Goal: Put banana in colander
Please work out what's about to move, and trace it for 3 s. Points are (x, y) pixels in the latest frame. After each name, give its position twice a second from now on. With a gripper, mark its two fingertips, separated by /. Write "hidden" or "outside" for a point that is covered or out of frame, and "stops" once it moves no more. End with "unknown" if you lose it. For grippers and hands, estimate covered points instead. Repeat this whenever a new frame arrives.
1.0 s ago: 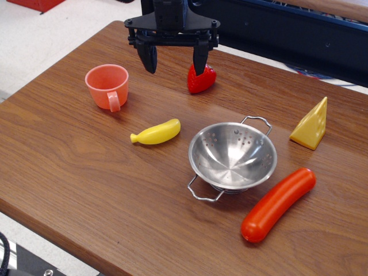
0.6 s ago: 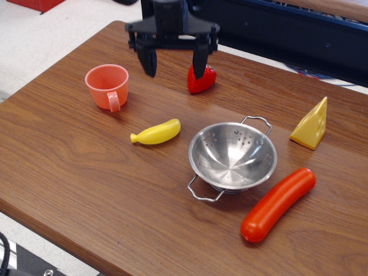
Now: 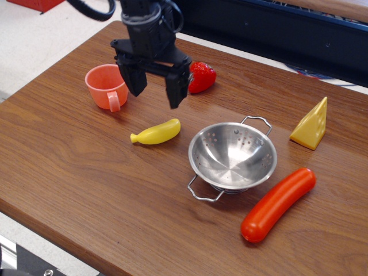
yellow toy banana: (157, 133) (157, 133) (157, 133) (158, 131) (165, 124) (205, 115) (216, 136)
black robot gripper: (136, 95)/(174, 108) (137, 109)/(170, 127) (139, 122)/(171, 143) (142, 133)/(171, 151) (154, 126)/(170, 135) (194, 117)/(211, 125) (204, 139)/(223, 148)

